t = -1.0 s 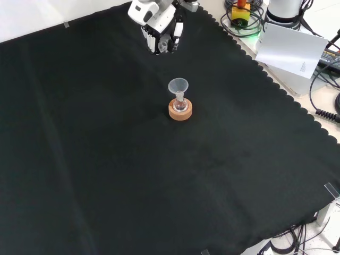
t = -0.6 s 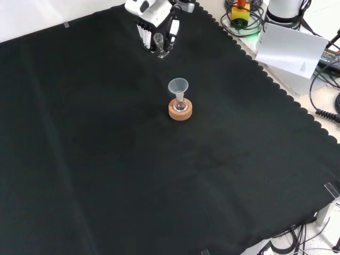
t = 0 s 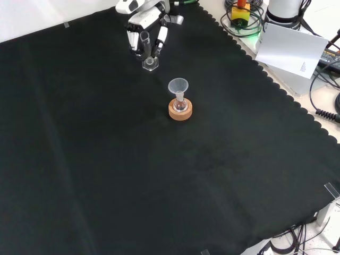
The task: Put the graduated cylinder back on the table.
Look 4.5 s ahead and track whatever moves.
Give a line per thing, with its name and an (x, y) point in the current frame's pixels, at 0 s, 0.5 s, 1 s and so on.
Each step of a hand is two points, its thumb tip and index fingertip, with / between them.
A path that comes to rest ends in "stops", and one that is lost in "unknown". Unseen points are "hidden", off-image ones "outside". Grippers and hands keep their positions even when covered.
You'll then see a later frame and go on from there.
clear graduated cylinder: (148, 52) (137, 59) (131, 62) (130, 64) (130, 66) (130, 69) (131, 69) (127, 68) stops
five-fingered robot hand: (154, 56)/(141, 58) (142, 65)/(132, 65) (135, 70)/(125, 69) (134, 71)/(125, 70) (134, 73)/(124, 74) (135, 75)/(123, 76) (137, 75)/(120, 77) (134, 69)/(109, 70) (132, 57)/(103, 56) (135, 37)/(101, 32)

